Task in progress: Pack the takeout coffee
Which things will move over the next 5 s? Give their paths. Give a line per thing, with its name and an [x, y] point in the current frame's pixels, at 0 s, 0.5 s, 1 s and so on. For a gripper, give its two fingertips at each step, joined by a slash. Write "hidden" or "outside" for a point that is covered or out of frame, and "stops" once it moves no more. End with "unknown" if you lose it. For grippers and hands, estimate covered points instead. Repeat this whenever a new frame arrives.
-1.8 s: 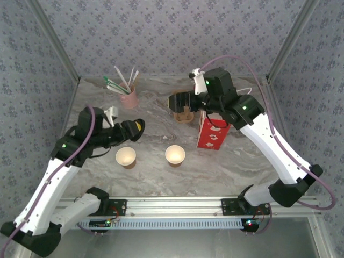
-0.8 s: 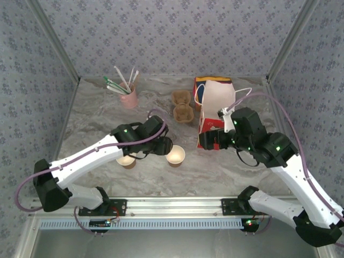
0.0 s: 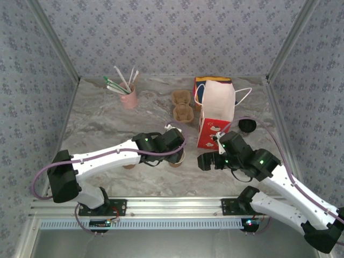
robot's left gripper: [167, 149]/[177, 153] [167, 151]/[177, 155] [167, 151]/[177, 155] [168, 153]/[178, 157] [169, 153]/[179, 157] [169, 153]/[179, 158] [169, 153]/[179, 158] [169, 154]/[179, 158] stops

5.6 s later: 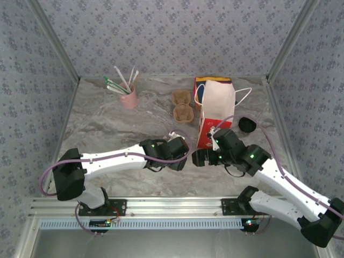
robot's left gripper: [167, 154]/[181, 161] [167, 154]/[181, 160] [167, 154]/[181, 160] [165, 155]/[179, 161] [165, 155]/[179, 161] [166, 154]/[180, 160] [166, 154]/[180, 160] [166, 154]/[181, 160] [165, 153]/[181, 160] [160, 144]/[176, 148] [152, 151]/[164, 151]
robot's right gripper: [194, 157]/[213, 155] [194, 157]/[212, 155] [194, 157]/[212, 155] [194, 157]/[212, 155] [194, 158]/[212, 155] [194, 158]/[212, 155] [194, 158]/[212, 155] [194, 158]/[212, 155] [193, 158]/[211, 155] [189, 159]/[207, 156] [183, 157]/[195, 156]

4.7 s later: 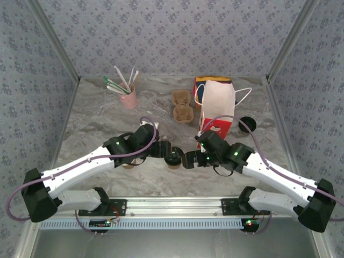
robot's left gripper: [154, 146]/[168, 147] [155, 154]/[165, 153] [159, 156]/[168, 155] [161, 157]/[168, 156] [162, 157]/[169, 157] stops
robot's right gripper: [185, 160]/[203, 157] [182, 155]/[192, 154] [180, 154]/[188, 154] [178, 154]/[186, 154] [179, 155]/[185, 155] [179, 155]/[185, 155] [180, 152]/[187, 152] [178, 149]/[183, 150] stops

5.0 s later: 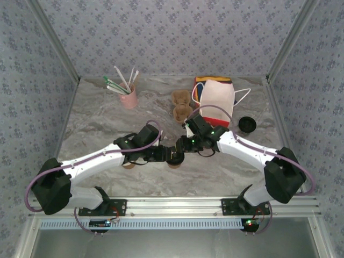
robot's right gripper: [178, 149]/[182, 149] [177, 152]/[184, 151] [181, 154]/[186, 154] [180, 156]/[186, 155] [179, 150]/[184, 150] [178, 150]/[183, 150] [178, 151]/[183, 151] [179, 151]/[184, 151] [177, 154]/[186, 154] [178, 159]/[185, 158] [178, 160]/[184, 159]

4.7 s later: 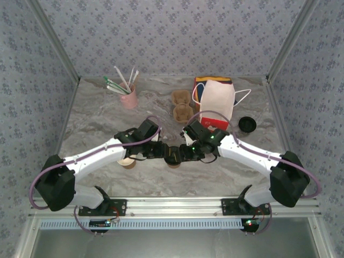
robot's left gripper: [163, 155]/[168, 154] [163, 155]/[168, 155] [164, 155]/[169, 154] [164, 155]/[169, 154] [164, 155]/[169, 154] [164, 155]/[169, 154] [164, 155]/[169, 154] [163, 154]/[168, 154] [156, 158]/[162, 157] [157, 156]/[164, 155] [160, 151]/[168, 151]
robot's right gripper: [178, 159]/[184, 159] [178, 160]/[184, 159] [175, 158]/[185, 157] [174, 158]/[184, 158] [174, 159]/[183, 159] [174, 157]/[185, 157] [176, 150]/[184, 151] [175, 148]/[182, 149] [168, 151]/[177, 151] [171, 151]/[181, 151] [174, 151]/[186, 151]

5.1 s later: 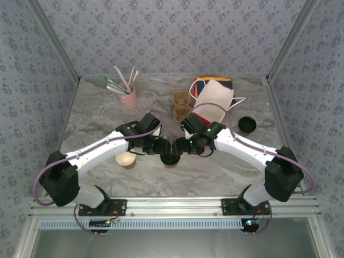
robot's left gripper: [161, 151]/[169, 150] [160, 151]/[167, 151] [160, 150]/[167, 150] [161, 146]/[168, 145] [162, 148]/[168, 147] [161, 150]/[167, 150] [162, 151]/[168, 150] [160, 151]/[166, 150] [160, 148]/[167, 147] [156, 130]/[173, 127] [153, 111]/[172, 110]
robot's right gripper: [175, 152]/[187, 152] [171, 156]/[183, 155] [172, 157]/[182, 156] [173, 158]/[184, 157] [171, 160]/[182, 159] [172, 159]/[181, 159] [172, 160]/[181, 159] [172, 159]/[182, 158] [172, 156]/[184, 155] [172, 137]/[187, 134] [202, 110]/[225, 111]

